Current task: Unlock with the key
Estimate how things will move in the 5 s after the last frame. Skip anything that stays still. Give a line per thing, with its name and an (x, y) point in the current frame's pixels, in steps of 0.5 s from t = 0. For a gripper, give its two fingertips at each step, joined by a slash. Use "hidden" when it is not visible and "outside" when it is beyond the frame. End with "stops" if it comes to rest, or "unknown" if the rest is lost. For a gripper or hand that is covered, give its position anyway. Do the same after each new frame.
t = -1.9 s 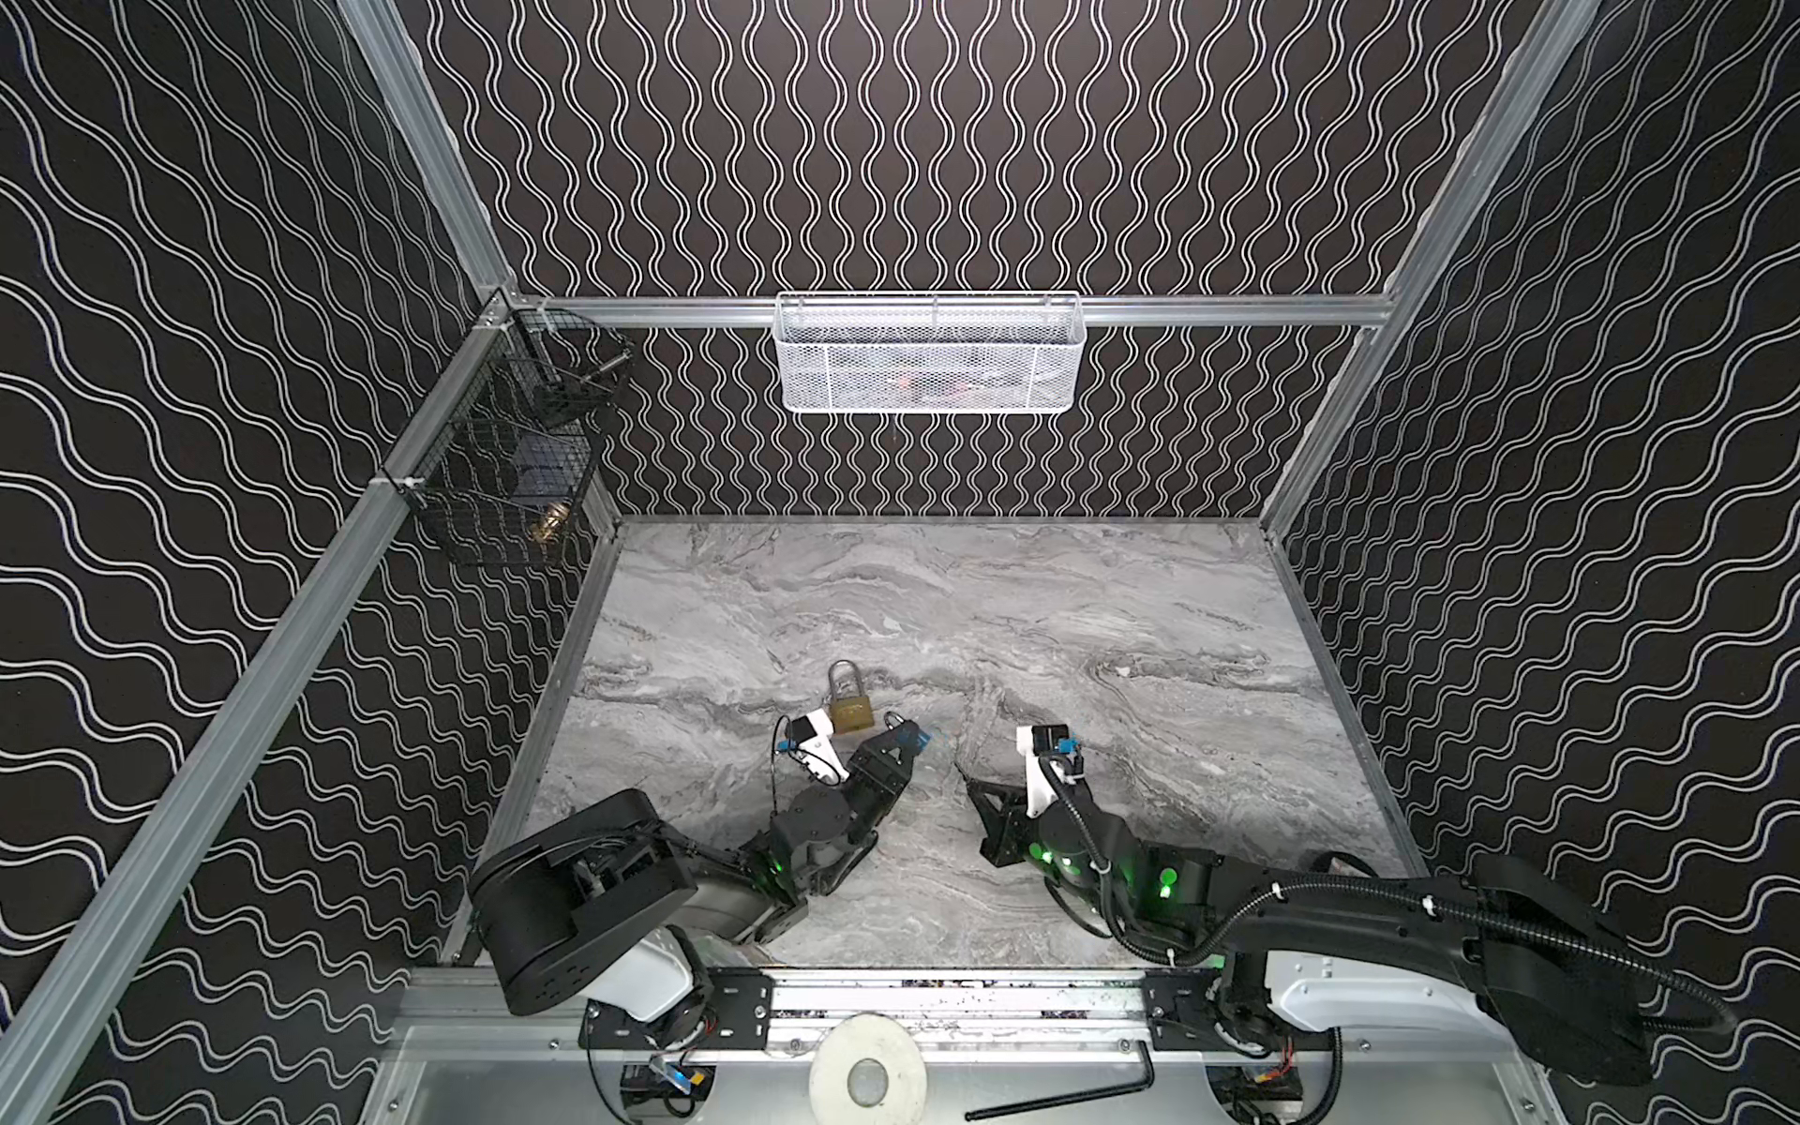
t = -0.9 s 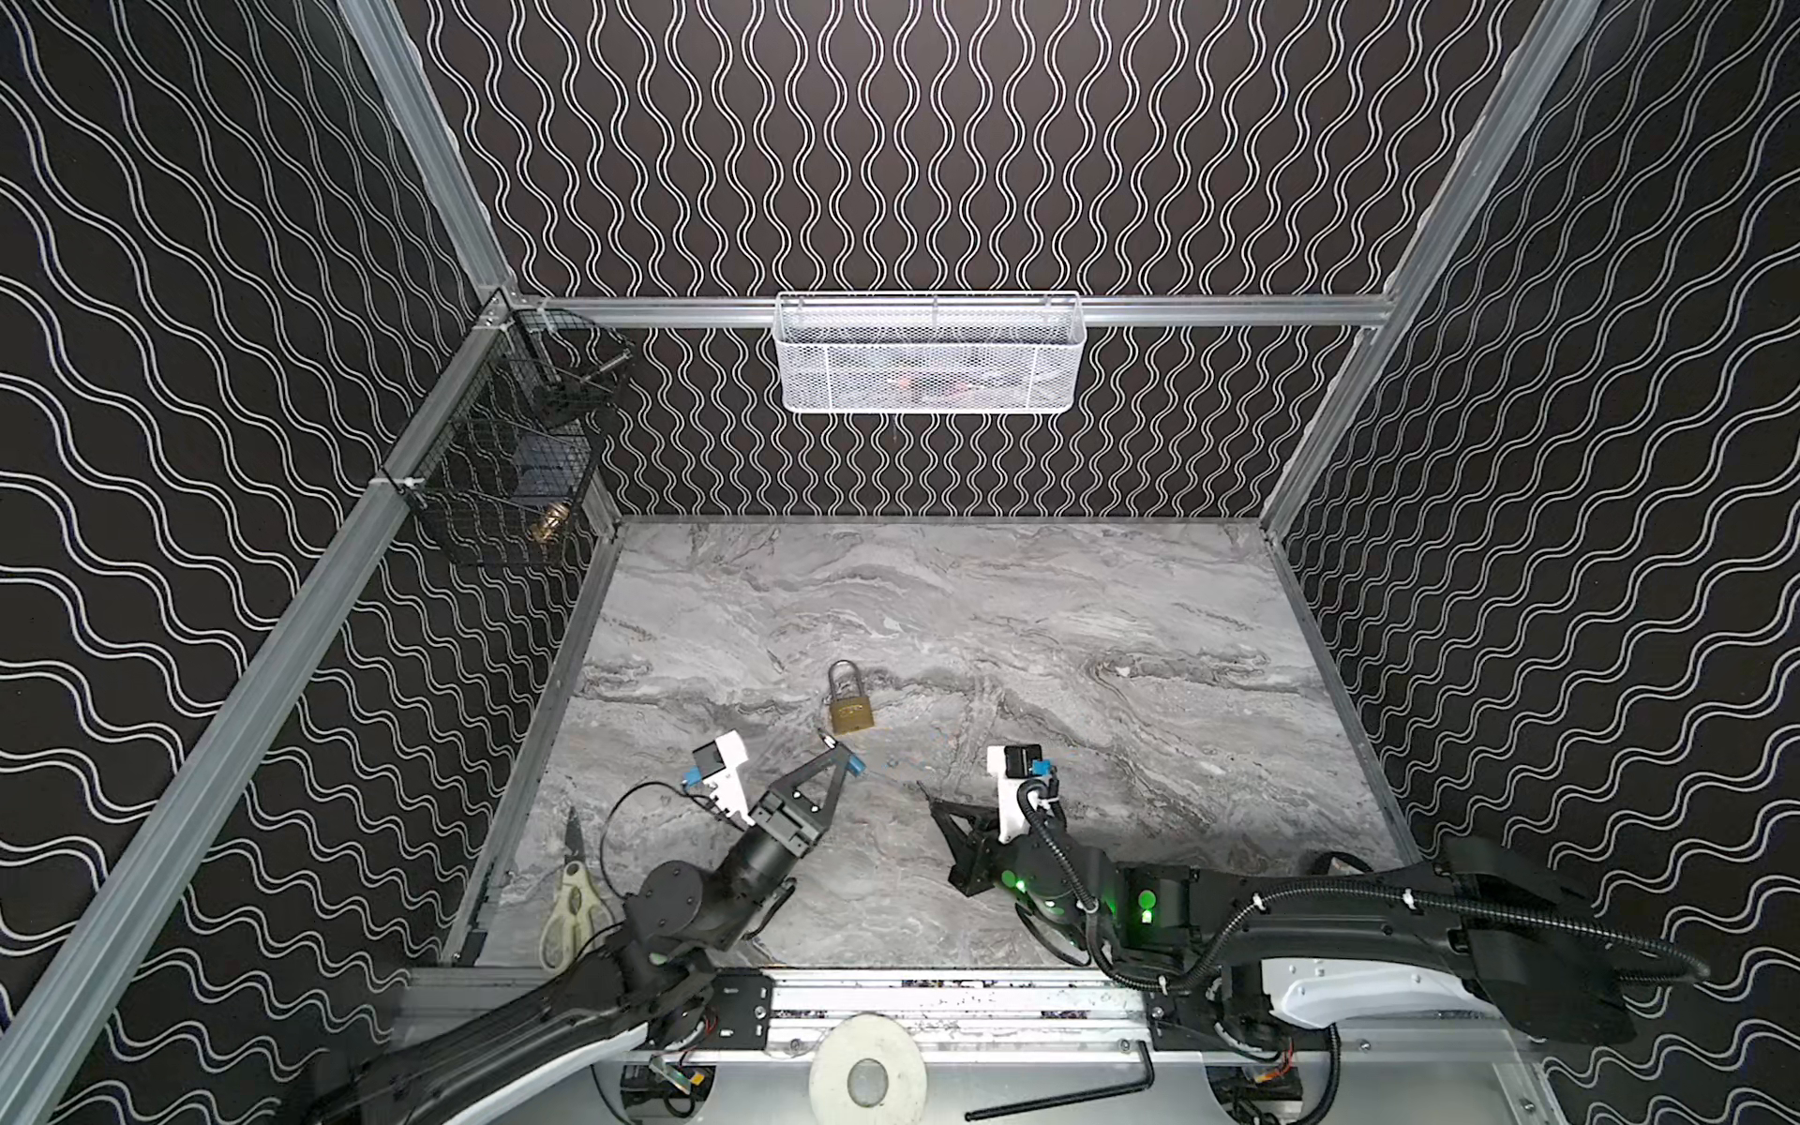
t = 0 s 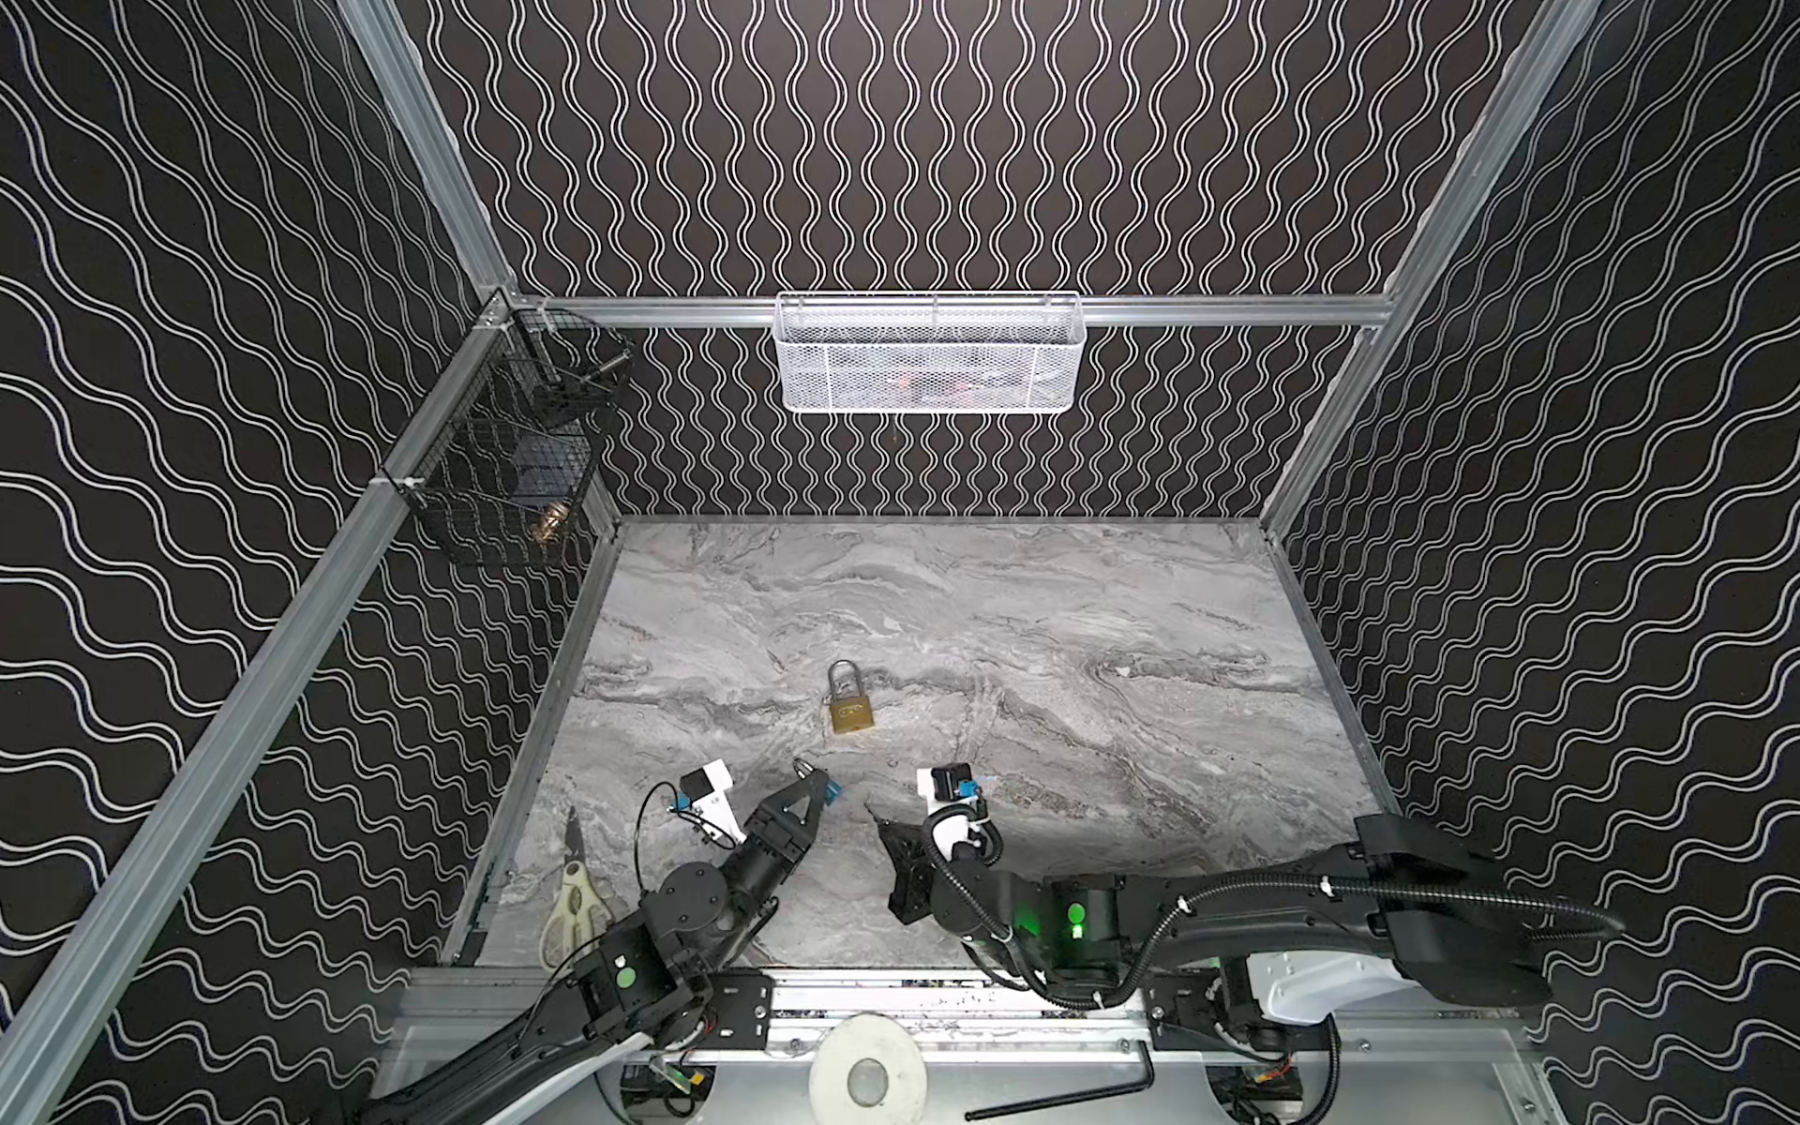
small silver key: (872, 816) (849, 816) stops
robot's right gripper: (885, 827)/(885, 826) (859, 826)/(860, 826) (857, 821)/(857, 821) (857, 817)/(858, 817) (855, 816)/(856, 816) (853, 817)/(853, 816) (850, 815)/(850, 815) (846, 811)/(846, 811) (851, 814)/(852, 814) stops

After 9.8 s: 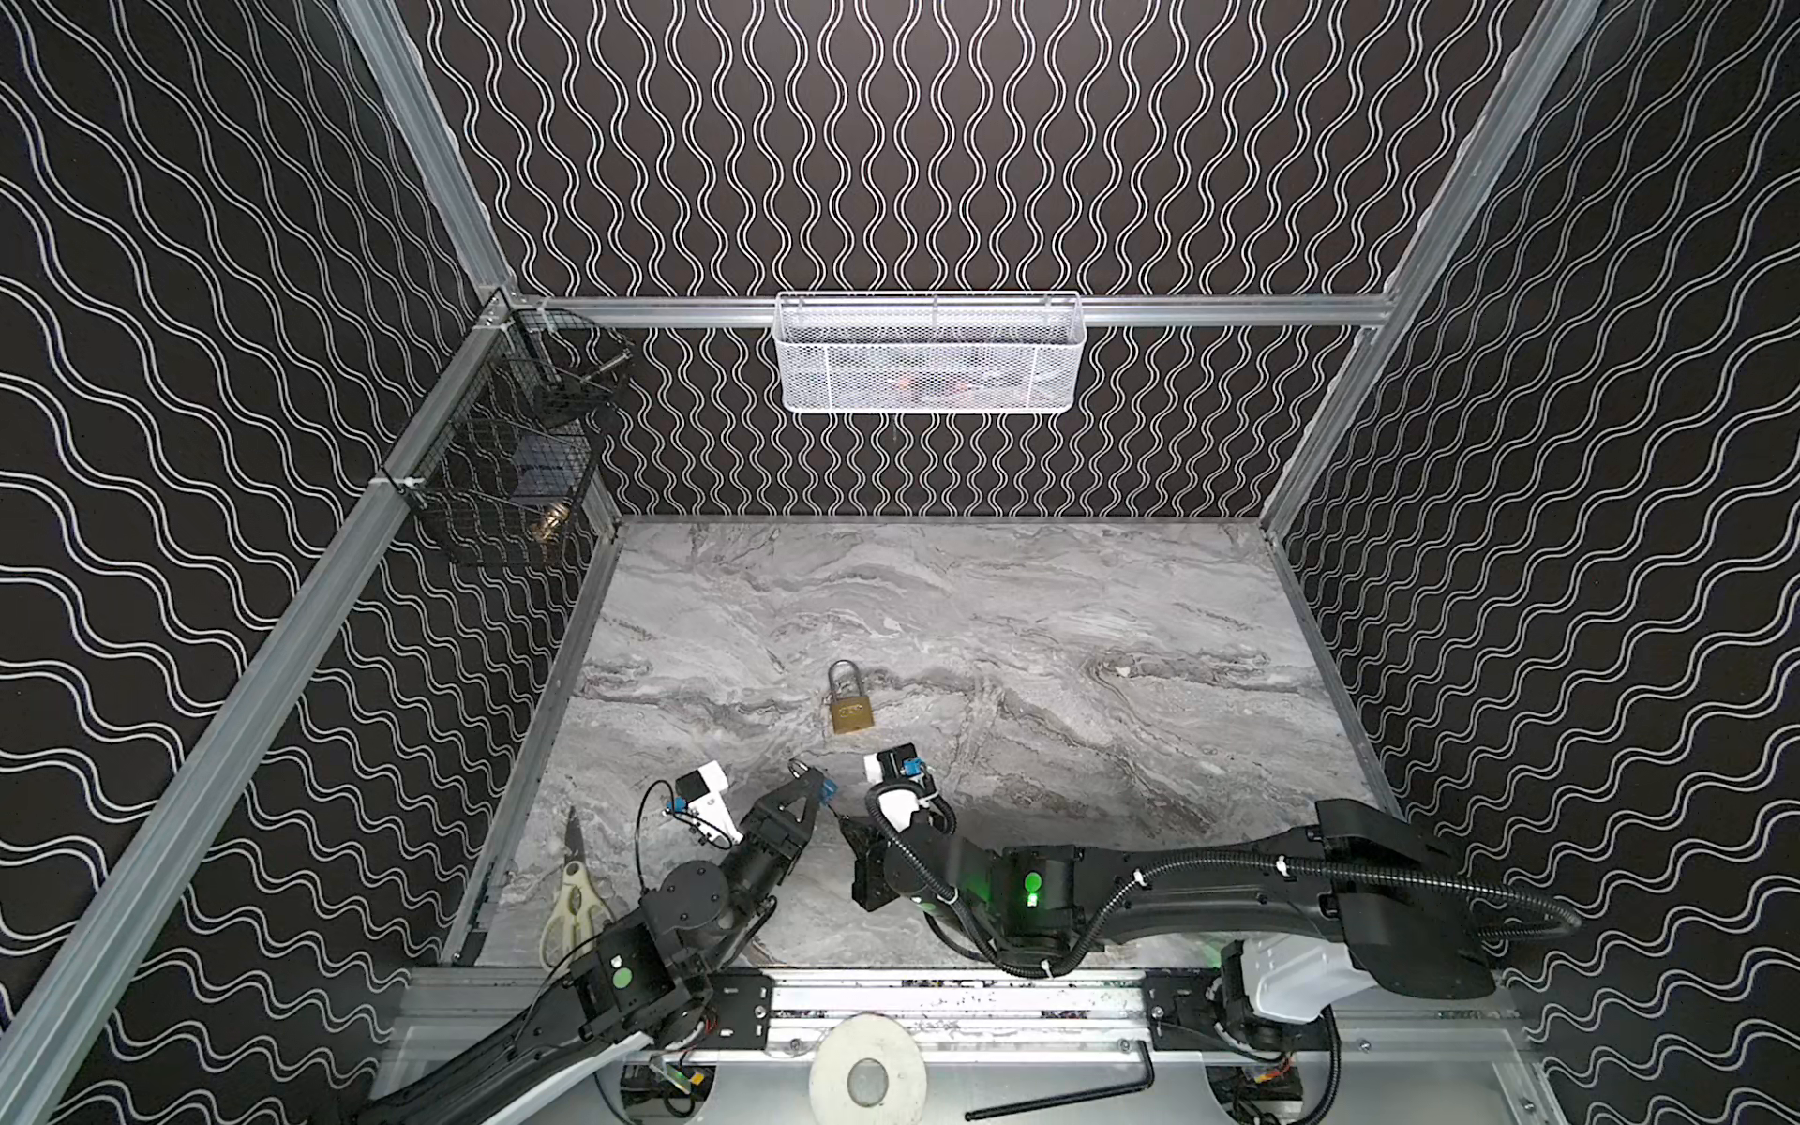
small blue padlock: (813, 779) (815, 779) (814, 779) (812, 779) (811, 779) (810, 779) (808, 777) (814, 778) (820, 774) (837, 767) (859, 758)
small silver key: (835, 813) (847, 809) (849, 807) (844, 807) (841, 807) (838, 807) (837, 807) (845, 806) (851, 802) (859, 797) (874, 787)
robot's left gripper: (814, 787)/(819, 777) (814, 788)/(819, 777) (814, 788)/(819, 777) (813, 788)/(818, 778) (811, 787)/(817, 777) (812, 788)/(817, 777) (808, 787)/(814, 776) (816, 789)/(822, 778) (824, 782)/(832, 773) (835, 775)/(843, 766) (863, 767)/(871, 759)
robot's right gripper: (846, 822)/(847, 822) (861, 820)/(861, 820) (858, 820)/(858, 820) (852, 822)/(852, 822) (847, 821)/(847, 821) (850, 815)/(851, 815) (844, 819)/(844, 819) (850, 816)/(851, 815) (858, 811)/(858, 810) (863, 805)/(863, 805) (880, 787)/(880, 787)

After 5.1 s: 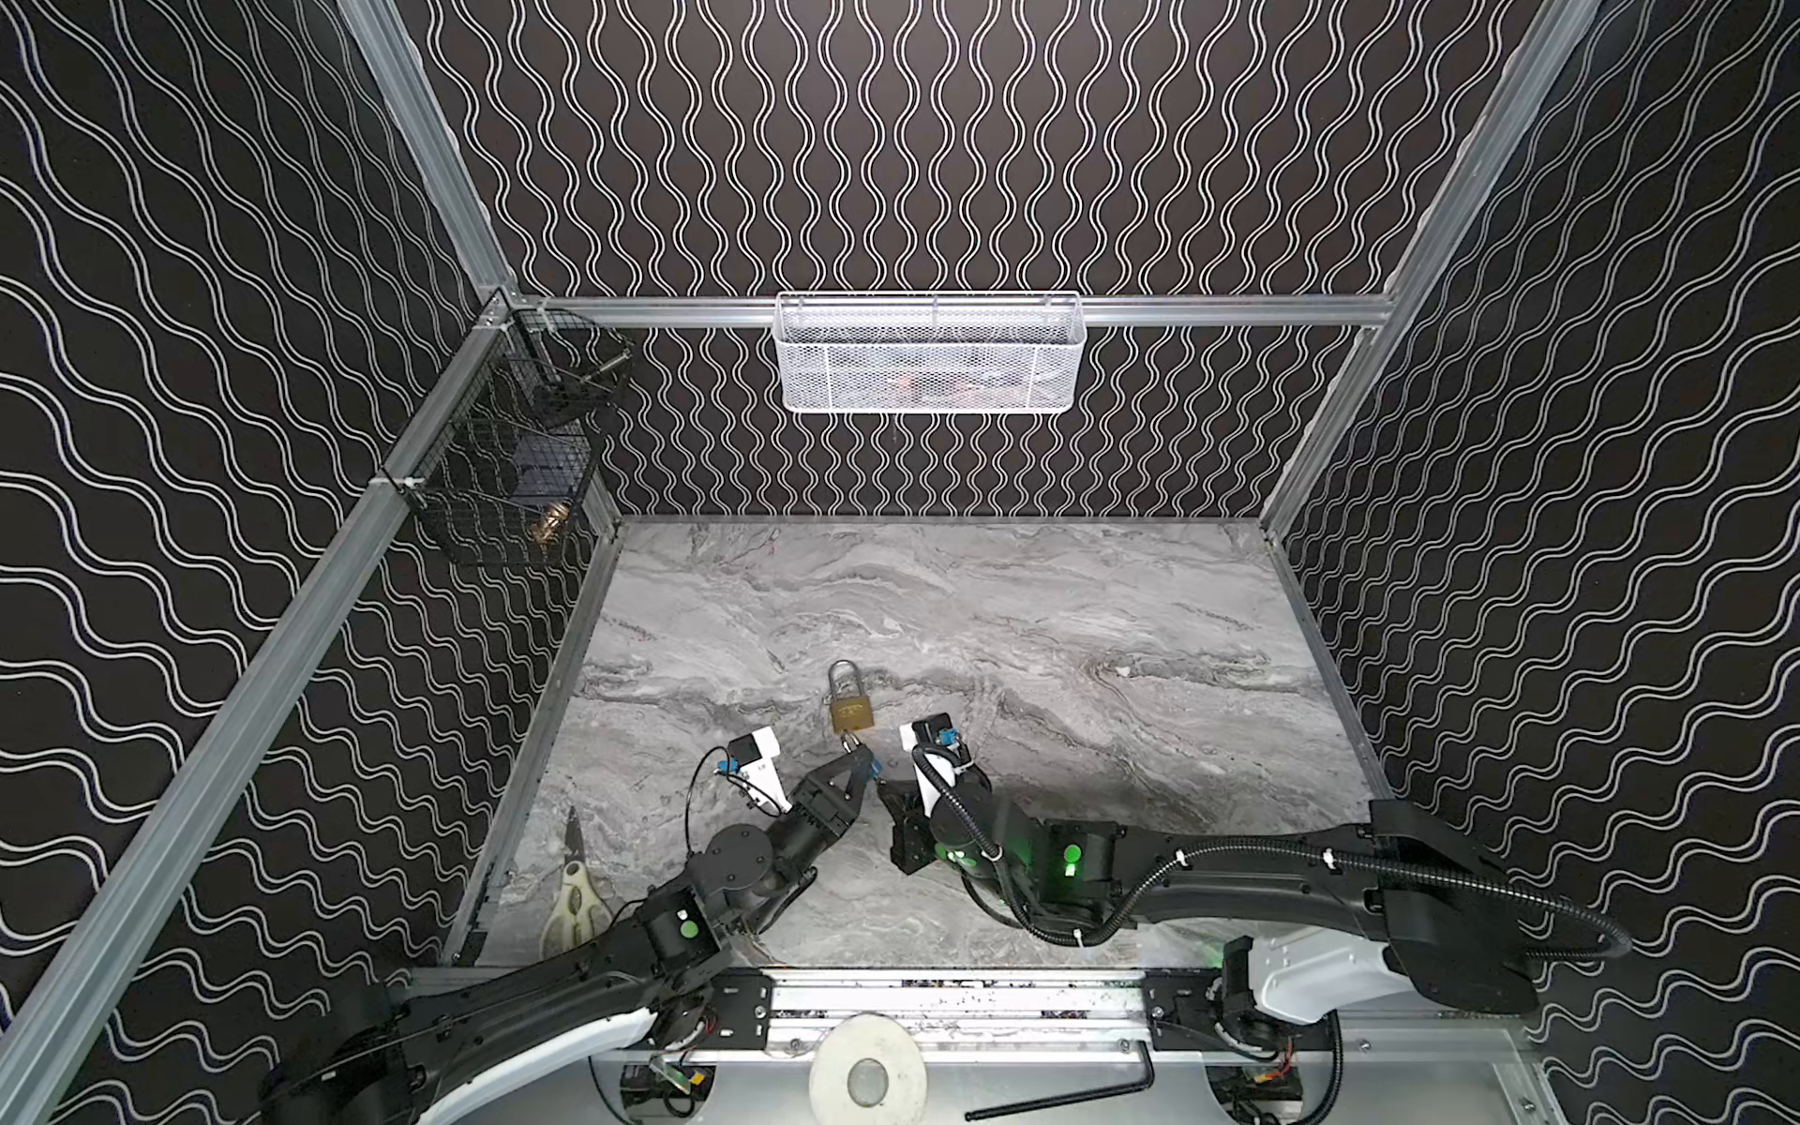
small blue padlock: (863, 757) (870, 755) (873, 746) (880, 740) (892, 740) (900, 751) (906, 757) (897, 762) (889, 757) (889, 754) (925, 742)
small silver key: (877, 785) (883, 778) (881, 776) (885, 774) (892, 777) (900, 787) (903, 793) (894, 793) (889, 787) (886, 785) (920, 773)
robot's left gripper: (866, 765)/(873, 757) (873, 761)/(881, 756) (874, 746)/(882, 745) (877, 741)/(882, 742) (890, 748)/(899, 749) (891, 752)/(906, 755) (896, 758)/(915, 767) (895, 759)/(915, 767) (887, 753)/(907, 760) (885, 750)/(905, 759) (883, 753)/(918, 768)
robot's right gripper: (880, 786)/(880, 785) (893, 786)/(893, 786) (880, 785)/(881, 784) (882, 782)/(882, 782) (877, 787)/(891, 772) (951, 776)/(974, 756) (924, 743)/(944, 719) (897, 733)/(907, 723) (892, 723)/(896, 720) (891, 721)/(893, 720) (913, 710)/(915, 710)

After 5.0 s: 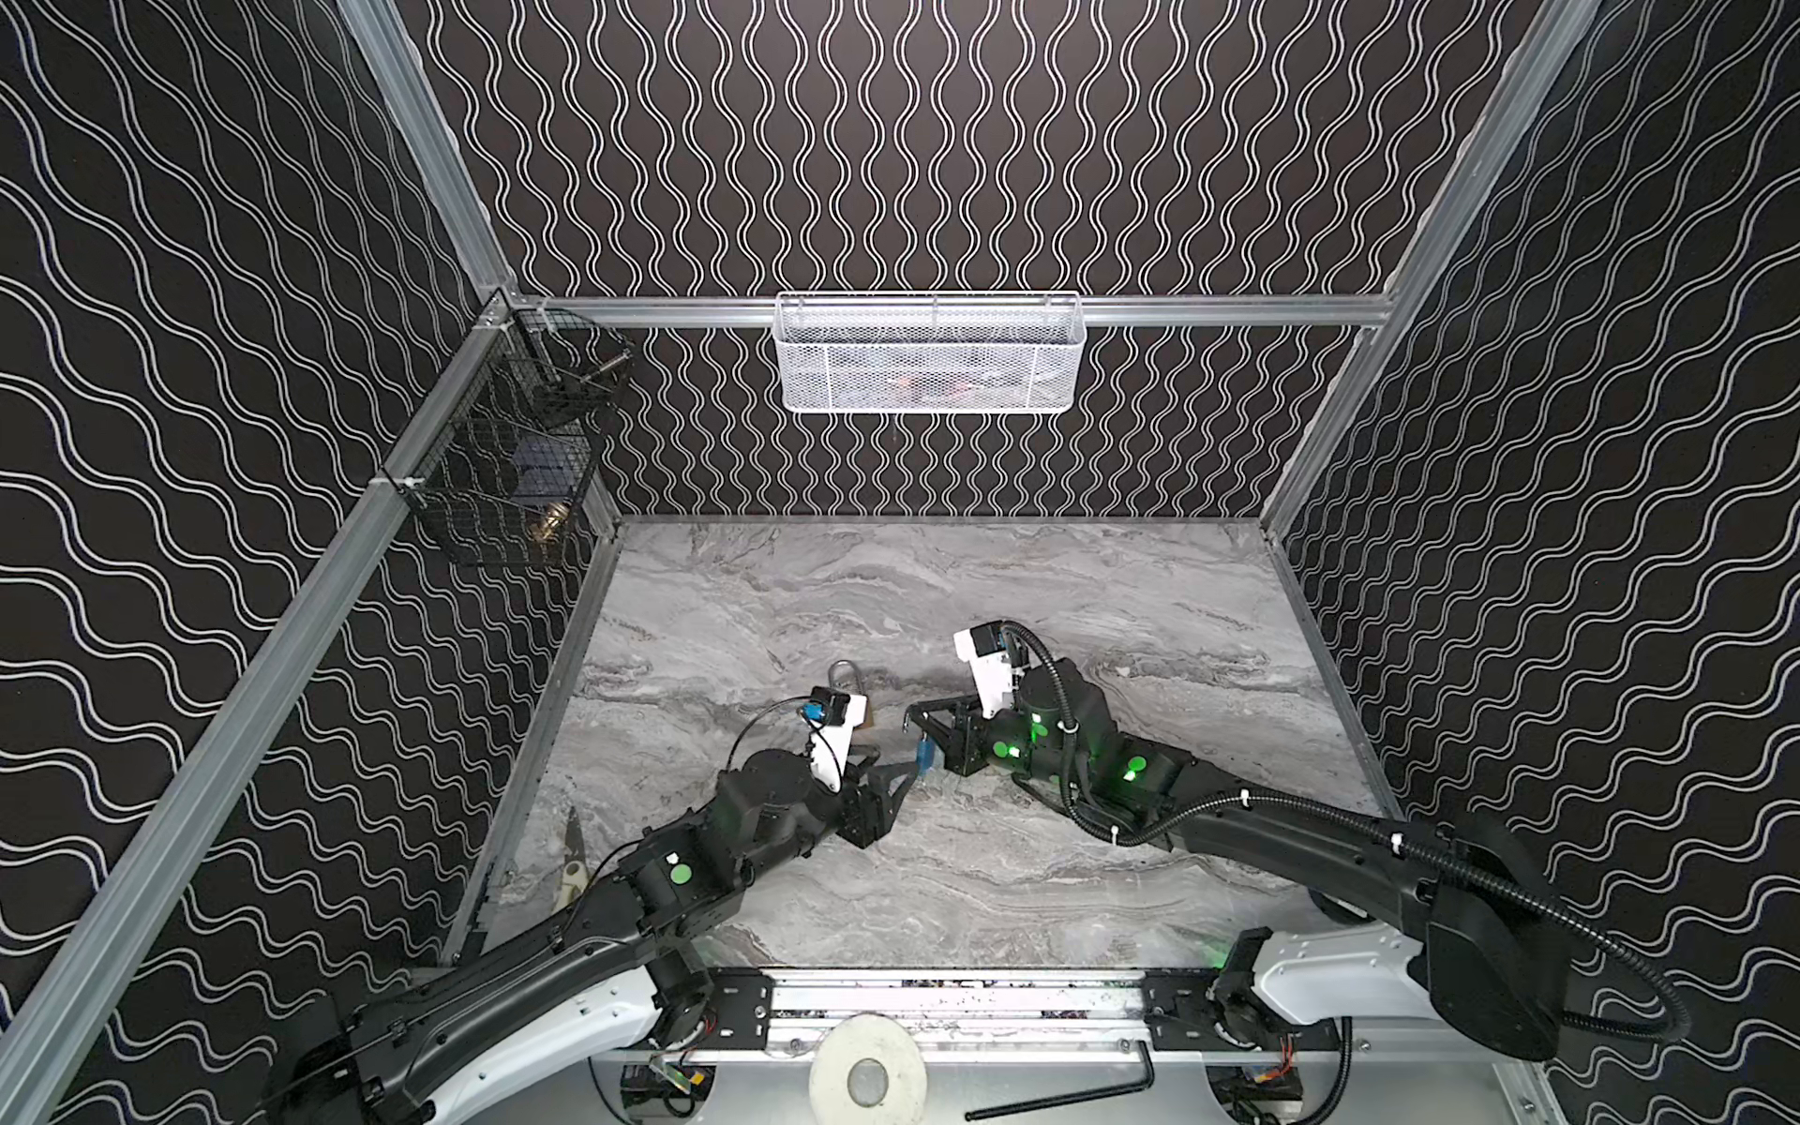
small blue padlock: (925, 742) (928, 740) (956, 722) (998, 689) (991, 654) (993, 630) stops
small silver key: (920, 773) (925, 771) hidden (993, 714) (983, 682) (981, 656) stops
robot's left gripper: (883, 753)/(918, 768) (910, 752)/(937, 764) (949, 737)/(956, 740) (928, 684)/(963, 689) (898, 672)/(939, 680) (889, 681)/(933, 693) (853, 688)/(917, 702) (768, 743)/(844, 731) (690, 830)/(767, 794) (609, 802)/(691, 760) (636, 812)/(713, 777)
robot's right gripper: (913, 710)/(915, 710) (919, 707)/(921, 707) (947, 693)/(949, 693) (1001, 663)/(1003, 663) (993, 626)/(995, 626) (991, 598)/(993, 598) (1003, 587)/(1029, 593) (952, 668)/(992, 657) (838, 815)/(865, 785) (789, 819)/(819, 801) (795, 801)/(825, 786)

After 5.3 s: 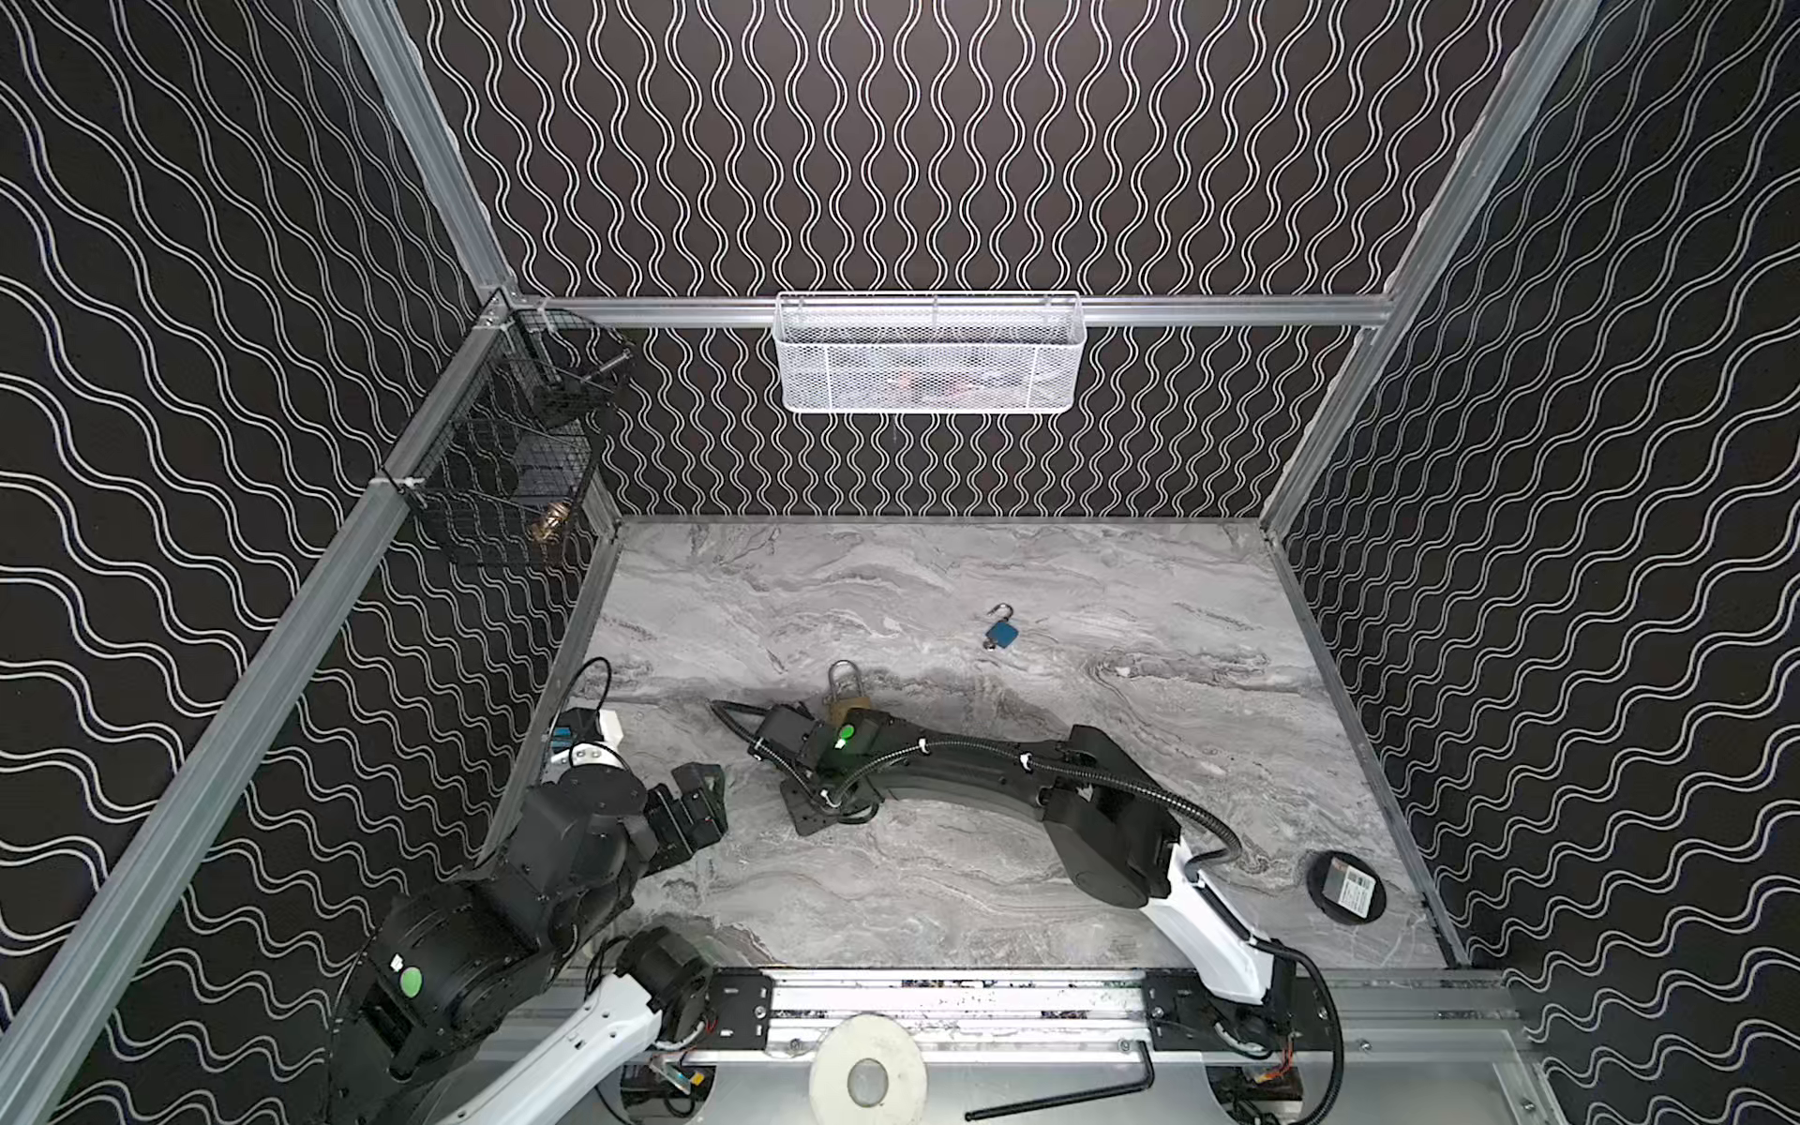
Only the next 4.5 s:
robot's right gripper: (804, 814)/(832, 799) (809, 836)/(835, 821) (795, 843)/(818, 830) (811, 839)/(825, 831) (832, 845)/(851, 834) (827, 858)/(846, 854) (818, 849)/(835, 850) (815, 839)/(830, 842) stops

